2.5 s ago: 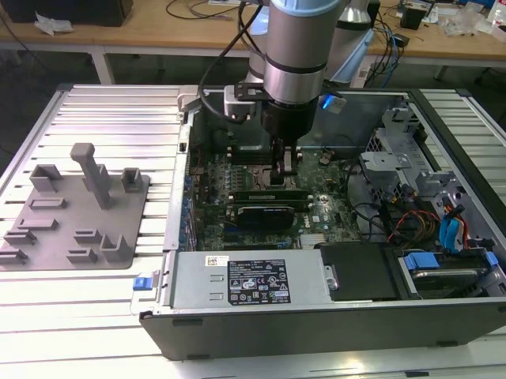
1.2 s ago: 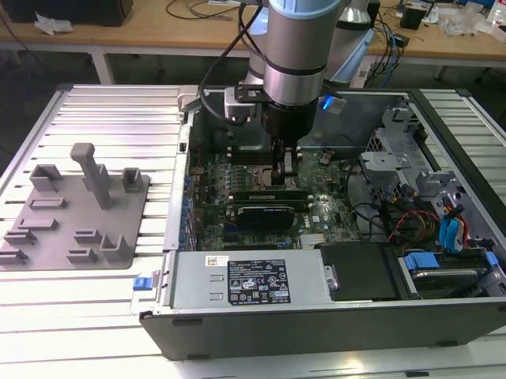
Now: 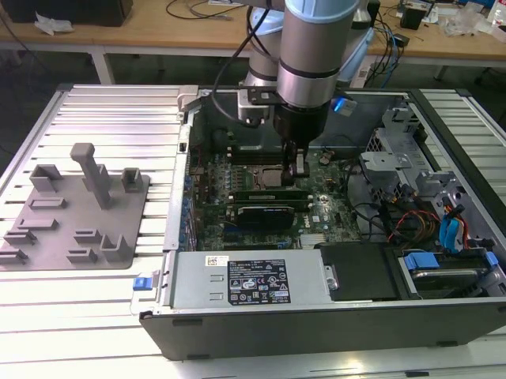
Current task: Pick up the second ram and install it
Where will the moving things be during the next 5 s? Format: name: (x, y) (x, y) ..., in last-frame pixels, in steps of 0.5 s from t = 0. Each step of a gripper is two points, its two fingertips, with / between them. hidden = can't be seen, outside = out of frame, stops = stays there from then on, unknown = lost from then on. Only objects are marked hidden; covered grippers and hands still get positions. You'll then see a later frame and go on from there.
gripper: (282, 195)/(282, 195) (291, 196)/(291, 196) (295, 197)/(295, 197) (295, 199)/(295, 199) (299, 200)/(299, 200) (299, 201)/(299, 201) (299, 202)/(299, 202) (299, 202)/(299, 202) (299, 201)/(299, 201) (301, 195)/(301, 195) (301, 195)/(301, 195)

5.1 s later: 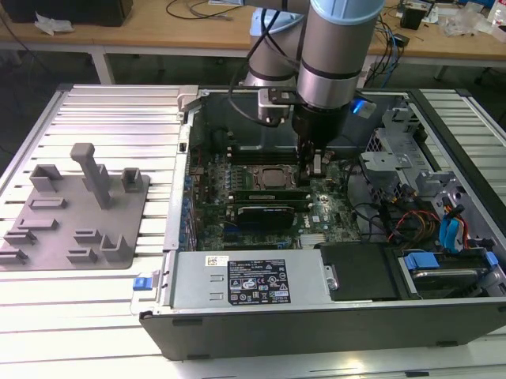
gripper: (300, 195)/(300, 195) (284, 195)/(284, 195) (263, 196)/(263, 196) (251, 197)/(251, 197) (248, 200)/(248, 200) (248, 201)/(248, 201) (248, 202)/(248, 202) (248, 204)/(248, 204) (248, 201)/(248, 201) (249, 194)/(249, 194) (255, 194)/(255, 194)

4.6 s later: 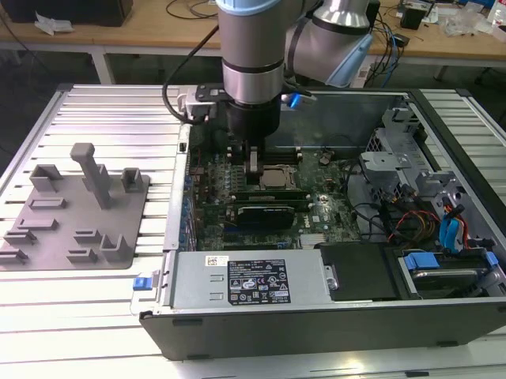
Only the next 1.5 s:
gripper: (250, 194)/(250, 194) (256, 194)/(256, 194) (270, 193)/(270, 193) (273, 193)/(273, 193)

